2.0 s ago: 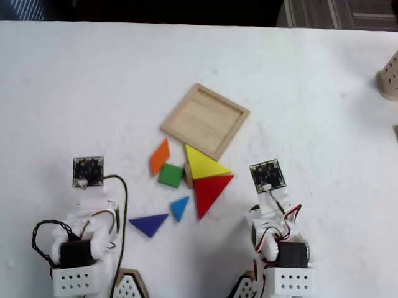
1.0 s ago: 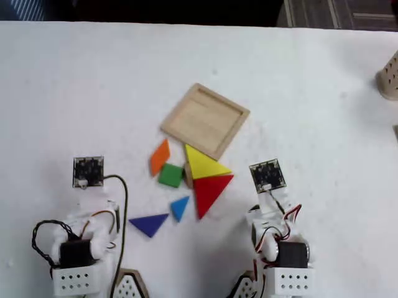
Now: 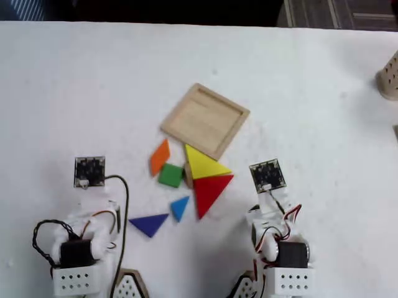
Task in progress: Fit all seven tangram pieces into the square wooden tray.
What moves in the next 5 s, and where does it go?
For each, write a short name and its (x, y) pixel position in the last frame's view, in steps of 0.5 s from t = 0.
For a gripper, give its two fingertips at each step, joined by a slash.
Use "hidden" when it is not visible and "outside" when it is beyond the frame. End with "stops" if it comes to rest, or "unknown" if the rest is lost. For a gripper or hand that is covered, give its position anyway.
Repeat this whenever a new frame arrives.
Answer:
green square: (171, 175) (171, 175) (171, 175) (171, 175) (171, 175) (171, 175) (171, 175) (171, 175) (171, 173) (172, 169) (173, 165)
dark blue triangle: (149, 223) (149, 223) (149, 223) (149, 223) (149, 223) (149, 223) hidden hidden hidden hidden (170, 187)
left gripper: (95, 210)/(104, 210) (93, 203)/(102, 203) (89, 188)/(98, 187) (84, 170)/(94, 168) (63, 167)/(73, 162) (51, 169)/(60, 162) (42, 168)/(51, 161) (33, 167)/(42, 159) stops
right gripper: (271, 210)/(262, 212) (271, 210)/(262, 212) (267, 210)/(258, 213) (258, 211)/(249, 215) (243, 209)/(231, 215) (216, 204)/(200, 214) (195, 206)/(182, 217) (177, 208)/(168, 221) (187, 191)/(176, 202) (215, 161)/(199, 169) (244, 132)/(223, 135)

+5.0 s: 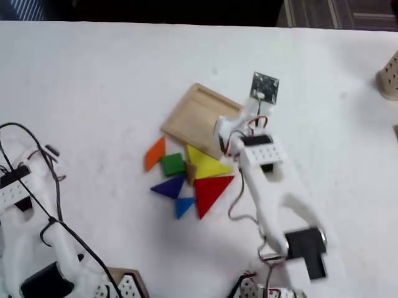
square wooden tray: (205, 121) (205, 121) (202, 122) (188, 105) (233, 131) (294, 168) (257, 183) (215, 184) (189, 183) stops
orange parallelogram: (155, 153) (155, 153) (155, 153) (153, 155) (153, 156) (153, 156) (148, 154) (123, 142) (111, 134) stops
green square: (173, 165) (173, 165) (173, 165) (173, 165) (173, 165) (173, 165) (165, 164) (137, 150) (124, 143) stops
large yellow triangle: (205, 165) (205, 165) (203, 166) (203, 166) (203, 166) (203, 166) (195, 163) (166, 161) (141, 164) stops
large red triangle: (210, 192) (210, 192) (210, 192) (210, 192) (210, 192) (210, 192) (203, 196) (175, 215) (144, 225) stops
dark blue triangle: (170, 187) (170, 187) (170, 187) (170, 187) (170, 187) (170, 187) (164, 191) (149, 192) (137, 192) stops
small light blue triangle: (183, 206) (183, 206) (183, 206) (183, 206) (183, 206) (183, 206) (177, 207) (150, 216) (123, 220) stops
small brown triangle: (191, 173) (191, 173) (189, 173) (189, 173) (189, 173) (189, 173) (178, 173) (145, 163) (127, 156) stops
left gripper: (34, 166)/(42, 159) (36, 166)/(44, 158) (42, 164)/(51, 156) (42, 164)/(51, 156) (43, 164)/(52, 156) (44, 164)/(52, 156) (44, 164)/(52, 156) (43, 164)/(52, 156) (44, 164)/(52, 156) (36, 166)/(45, 158) (32, 166)/(41, 159)
right gripper: (244, 132)/(223, 135) (245, 132)/(227, 128) (239, 130)/(229, 126) (228, 112)/(220, 109) (269, 124)/(261, 121) (323, 144)/(315, 140) (292, 164)/(284, 162) (251, 165)/(242, 165) (220, 165)/(209, 166) (188, 187)/(179, 194) (169, 215)/(161, 225)

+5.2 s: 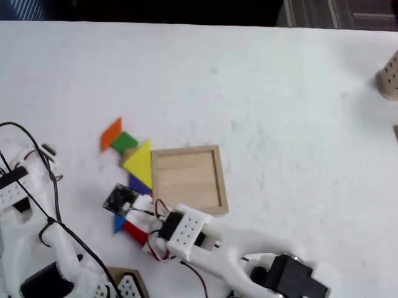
large red triangle: (144, 227) (130, 223) (121, 215) (121, 215) (121, 216) (121, 216) (119, 218) (116, 220) stops
dark blue triangle: (137, 192) (132, 190) (125, 189) (125, 189) (125, 189) hidden hidden (117, 192) stops
small light blue triangle: (121, 221) (108, 214) (98, 207) (98, 207) (98, 207) hidden hidden (104, 202) (101, 204) stops
left gripper: (32, 166)/(40, 159) (31, 166)/(40, 159) (32, 166)/(40, 159) (52, 169)/(66, 162) (85, 176)/(110, 174) (103, 187)/(137, 191) (105, 186)/(139, 192) (103, 181)/(134, 189) (101, 182)/(131, 190) (102, 182)/(131, 190) (101, 181)/(130, 187)
right gripper: (164, 228)/(158, 238) (149, 217)/(142, 225) (173, 189)/(165, 197) (242, 175)/(232, 180) (279, 189)/(269, 190) (279, 191)/(269, 193) (279, 192)/(269, 194) (279, 193)/(269, 194) stops

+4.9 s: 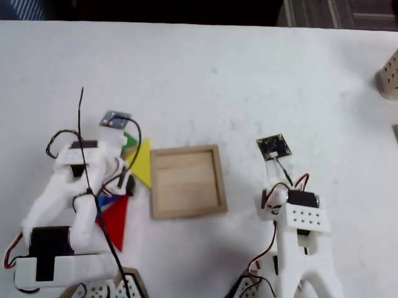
dark blue triangle: (116, 192) (116, 192) (113, 195) (112, 197) (112, 190) (112, 181) (113, 178) (113, 175) (110, 184) (111, 183) (109, 180)
small light blue triangle: (101, 204) (97, 207) (98, 207) (97, 208) (96, 208) stops
left gripper: (103, 182)/(132, 190) (95, 178)/(123, 173) (98, 180)/(132, 190) (99, 181)/(134, 196) (98, 178)/(129, 185) (98, 173)/(125, 174) (96, 174)/(131, 168) (93, 171)/(122, 159) (99, 181)/(129, 176) (102, 179)/(129, 176) (99, 175)/(126, 173)

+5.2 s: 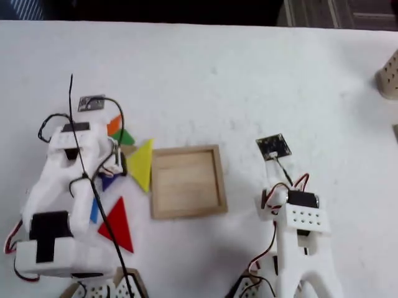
orange parallelogram: (109, 129) (109, 129) (109, 129) (109, 129) (109, 129) (108, 124) (105, 117) (104, 114) stops
green square: (121, 140) (121, 140) (121, 140) (121, 140) (121, 140) (119, 135) (117, 129) (115, 126) stops
dark blue triangle: (108, 179) hidden hidden hidden hidden hidden hidden (92, 155) (90, 154) (92, 153) (94, 153)
small brown triangle: (126, 152) (126, 152) (126, 152) (126, 152) (126, 152) (118, 145) (109, 137) (103, 132) (101, 131) hidden hidden
left gripper: (98, 174)/(125, 172) (96, 170)/(118, 167) (96, 169)/(117, 166) (92, 166)/(120, 162) (87, 162)/(122, 156) (85, 161)/(119, 153) (84, 160)/(114, 151) (81, 160)/(109, 148) (77, 159)/(104, 144) (78, 157)/(106, 145) (81, 154)/(110, 147)

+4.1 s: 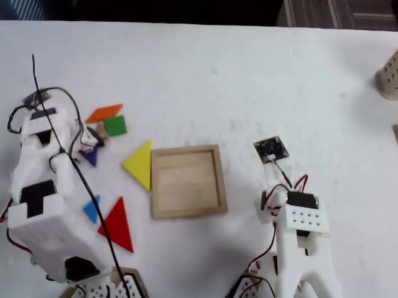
dark blue triangle: (90, 154) (92, 153) (94, 153) (96, 152) (96, 150) (99, 151) (97, 150) (95, 149) (93, 149) (91, 148) (88, 148)
left gripper: (76, 159)/(103, 143) (79, 156)/(107, 145) (82, 153)/(111, 148) (85, 150)/(115, 150) (85, 141)/(114, 138) (88, 157)/(117, 147) (83, 153)/(111, 142) (81, 153)/(109, 140) (79, 153)/(106, 138) stops

